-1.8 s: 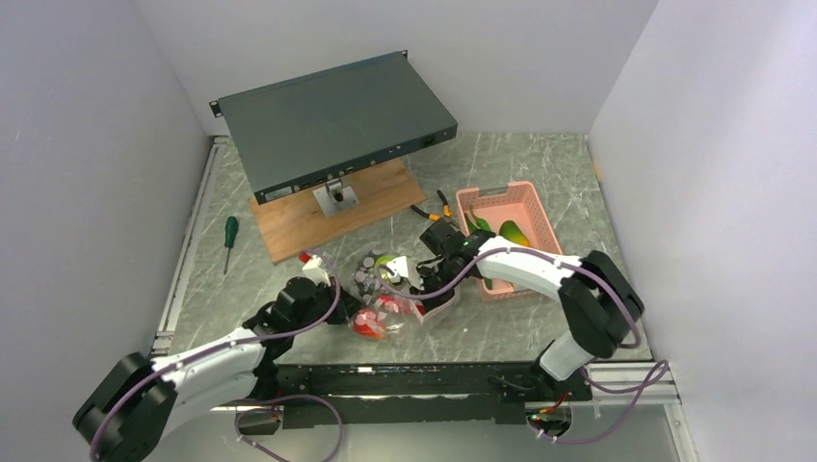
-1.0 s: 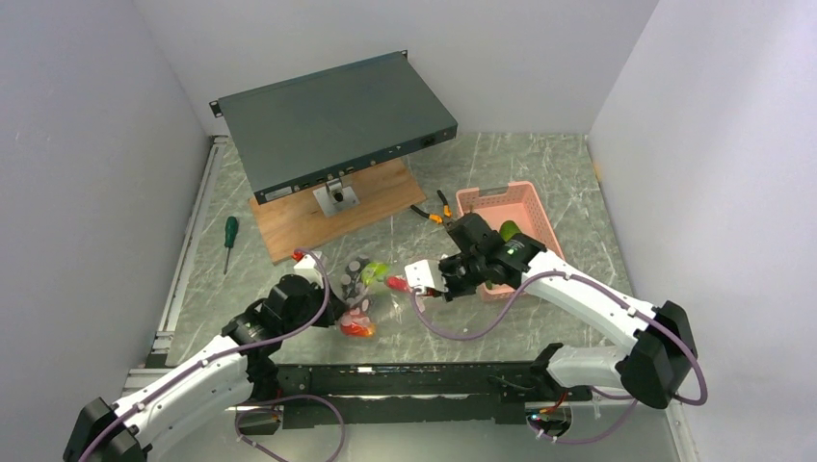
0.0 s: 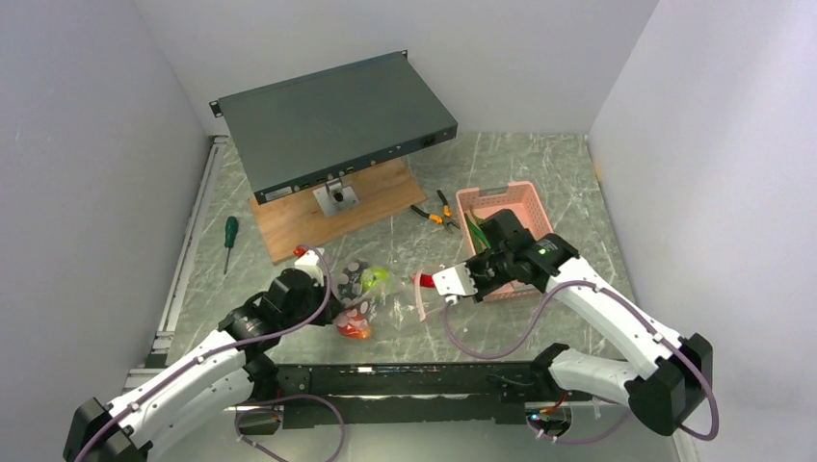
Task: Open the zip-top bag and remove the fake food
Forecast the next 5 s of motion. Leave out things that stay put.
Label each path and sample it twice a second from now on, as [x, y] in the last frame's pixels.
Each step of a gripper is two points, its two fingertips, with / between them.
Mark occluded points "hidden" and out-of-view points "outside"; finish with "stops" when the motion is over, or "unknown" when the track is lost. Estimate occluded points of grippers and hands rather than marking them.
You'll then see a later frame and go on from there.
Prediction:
clear dotted zip-top bag: [383, 300] [389, 306] [389, 310] [395, 314] [399, 317] [403, 319] [407, 320] [411, 320] stops
red chili pepper: [443, 283] [472, 277] [504, 230] [501, 235] [494, 262] stops
red-orange fake fruit: [354, 325] [349, 327] [349, 327] [354, 328] [359, 328] [363, 331] [369, 333] [373, 334] stops
green apple: [374, 280] [370, 278] [371, 279] [375, 280] [378, 280] [381, 282] [386, 283] [390, 283] [395, 282] stops
robot's left gripper: [342, 306]/[342, 306] [338, 303]/[338, 303] [340, 304]/[340, 304] [347, 307]/[347, 307] [349, 309]/[349, 309] [354, 312]/[354, 312] [361, 315]/[361, 315] [367, 315]/[367, 315] stops
robot's right gripper: [465, 280]/[464, 278] [501, 284]/[501, 282] [519, 252]/[520, 251] [509, 255]/[512, 252] [503, 257]/[524, 241] [502, 256]/[525, 237] [505, 261]/[526, 237] [505, 265]/[525, 240] [505, 270]/[525, 242] [500, 270]/[520, 240] [479, 290]/[487, 255]

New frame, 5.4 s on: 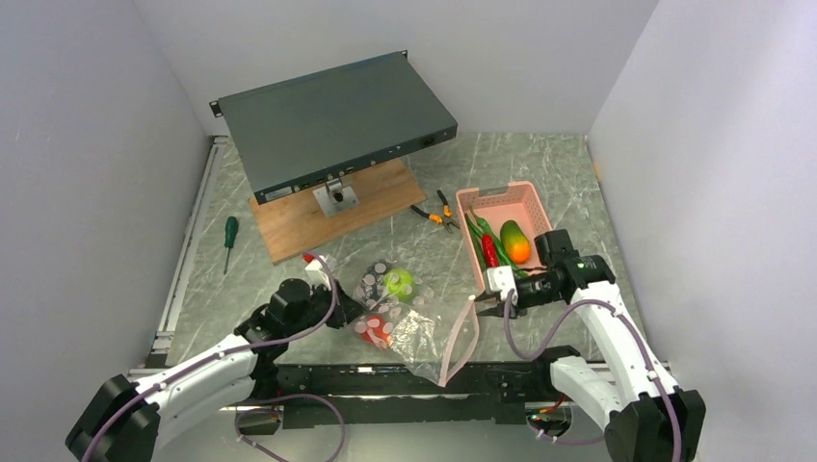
clear dotted zip-top bag: [415, 323] [411, 320] [406, 314] [407, 309] [410, 306] [413, 304] [414, 304] [412, 303] [402, 302] [395, 302] [394, 302]
red-orange fake fruit: [375, 331] [376, 329] [376, 327] [389, 324] [404, 322] [412, 320] [410, 319] [408, 317] [401, 311] stops
green apple: [398, 283] [398, 282] [396, 280] [398, 279] [400, 278] [403, 278] [405, 276] [401, 275] [387, 275] stops
robot's left gripper: [367, 308]/[367, 308] [368, 309]/[368, 309] [356, 306]/[369, 306] [350, 321]/[361, 321] [377, 326]/[377, 326] [395, 328]/[395, 328] [400, 326]/[400, 326] [396, 329]/[396, 329] [388, 330]/[388, 330] [373, 332]/[373, 332] [368, 331]/[380, 332]
robot's right gripper: [477, 314]/[475, 302] [470, 349]/[469, 345] [435, 317]/[433, 311] [431, 322]/[428, 314] [426, 322]/[422, 310] [426, 335]/[419, 309] [427, 333]/[423, 302] [426, 333]/[422, 302] [424, 312]/[423, 307] [426, 301]/[425, 300] [426, 316]/[425, 306]

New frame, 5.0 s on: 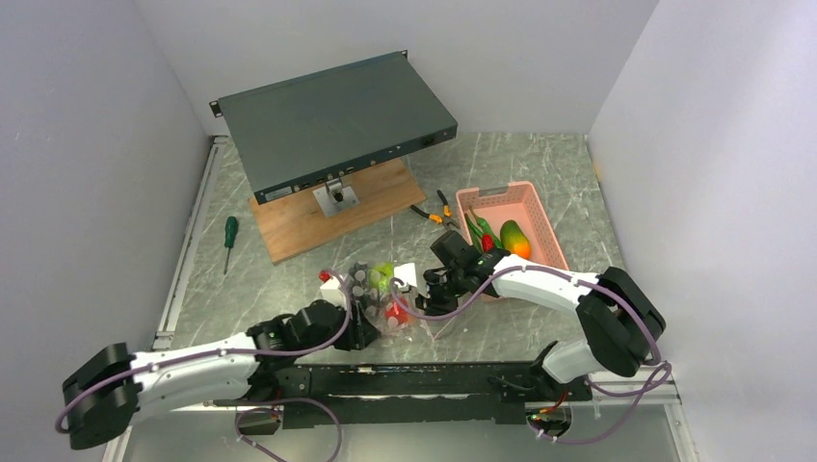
clear dotted zip-top bag: [394, 302] [394, 302] [398, 302] [401, 301] [409, 301] [414, 305] stops
red-orange fake fruit: [397, 314] [397, 314] [397, 313] [397, 313] [400, 313] [409, 320] [414, 323] [414, 318] [422, 318] [437, 317] [445, 302]
green apple: [383, 277] [384, 277] [388, 275] [389, 274] [392, 275] [400, 280] [402, 282] [403, 285] [395, 291] stops
robot's left gripper: [367, 331]/[379, 332] [370, 321]/[370, 321] [367, 304]/[368, 304] [363, 305]/[371, 307] [384, 299]/[384, 299] [398, 310]/[398, 310] [405, 310]/[405, 310] [407, 310]/[407, 310] [394, 315]/[394, 315] [386, 307]/[391, 309] [373, 316]/[379, 318]
robot's right gripper: [426, 316]/[425, 306] [426, 317]/[424, 307] [426, 316]/[425, 305] [425, 314]/[425, 303] [425, 314]/[424, 302] [421, 320]/[422, 300] [420, 325]/[419, 300] [418, 329]/[419, 297] [418, 324]/[416, 304] [433, 327]/[428, 308] [443, 311]/[439, 291]

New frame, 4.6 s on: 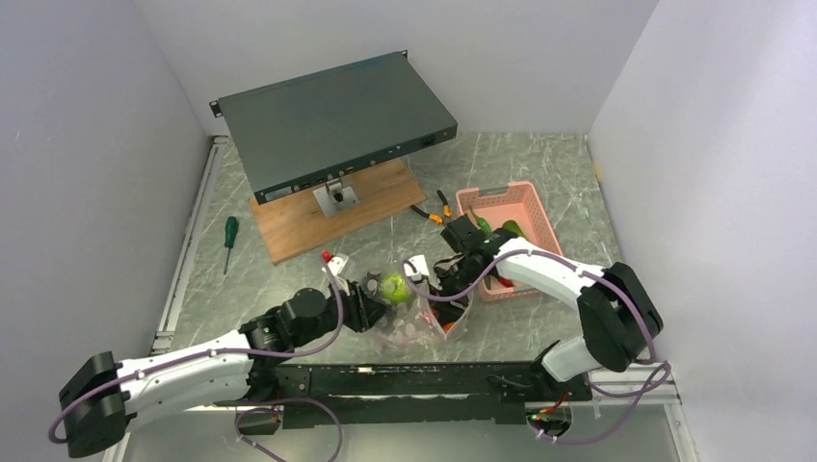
red-orange fake fruit: [440, 317] [447, 298] [463, 276] [489, 251] [511, 245] [513, 264] [513, 269] [513, 269] [513, 269] [513, 269] hidden
robot's left gripper: [384, 303]/[390, 306] [372, 317]/[380, 321] [360, 315]/[380, 317] [351, 315]/[376, 315] [348, 315]/[374, 315] [345, 313]/[371, 314] [343, 309]/[369, 314] [348, 291]/[372, 298] [356, 285]/[371, 289] [377, 274]/[383, 276] [383, 274]/[389, 276]
robot's right gripper: [436, 325]/[431, 305] [445, 306]/[441, 286] [458, 286]/[459, 266] [482, 259]/[489, 239] [504, 242]/[519, 231] [502, 247]/[528, 231] [510, 228]/[540, 203] [477, 317]/[478, 277] [462, 315]/[461, 308] [452, 313]/[452, 308] [451, 318]/[450, 311]

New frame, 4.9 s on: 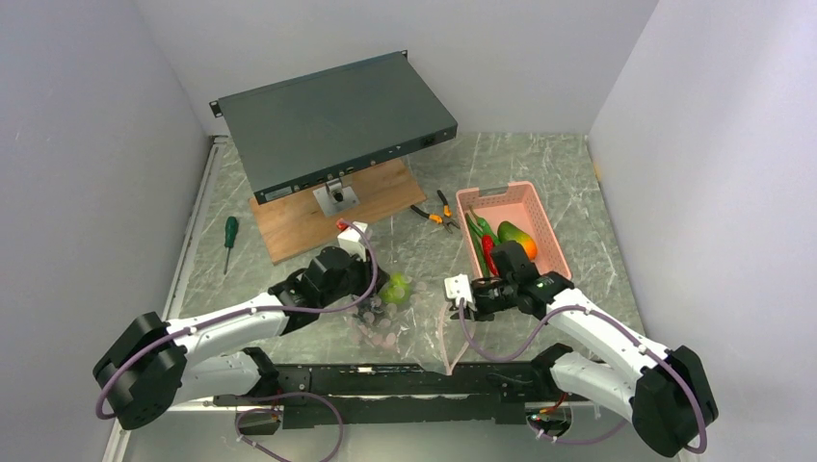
clear dotted zip-top bag: [408, 323] [408, 324] [410, 324] [416, 324] [427, 321] [431, 319] [433, 319] [436, 319] [435, 319] stops
green apple: [393, 288] [397, 288] [400, 289] [411, 298] [422, 302] [430, 303] [439, 305] [449, 307] stops
robot's left gripper: [383, 274]/[388, 276] [379, 276]/[393, 280] [381, 278]/[395, 281] [394, 286]/[396, 286] [405, 298]/[405, 298] [416, 301]/[416, 301] [426, 303]/[426, 303] [436, 304]/[436, 304] [427, 303]/[427, 303] [410, 295]/[410, 295] [401, 290]/[401, 290]
robot's right gripper: [451, 317]/[450, 311] [450, 319]/[449, 312] [450, 322]/[448, 314] [449, 325]/[447, 317] [448, 322]/[445, 302] [449, 325]/[447, 294] stops

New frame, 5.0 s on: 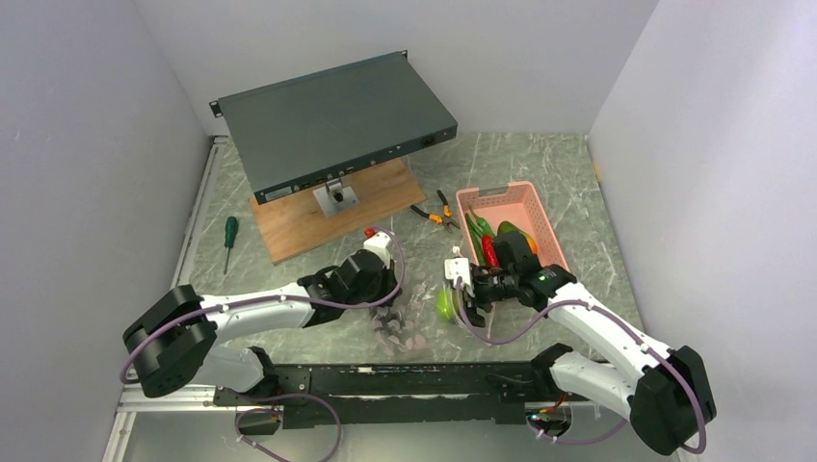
green apple: [451, 302] [451, 296] [459, 293] [471, 283] [488, 267] [514, 241] [524, 220] [522, 210] [517, 209] stops
robot's left gripper: [401, 289]/[401, 289] [392, 290]/[392, 290] [384, 290]/[384, 290] [384, 290]/[384, 290] [378, 285]/[389, 289] [366, 271]/[395, 280] [348, 286]/[378, 294] [341, 300]/[368, 305] stops
robot's right gripper: [450, 320]/[448, 287] [449, 312]/[450, 281] [456, 309]/[456, 277] [465, 303]/[467, 270] [477, 281]/[488, 251] [497, 242]/[524, 228] [507, 222]/[536, 216] [512, 211]/[545, 209] [512, 209]/[546, 201] [508, 220]/[537, 204] [501, 232]/[526, 212]

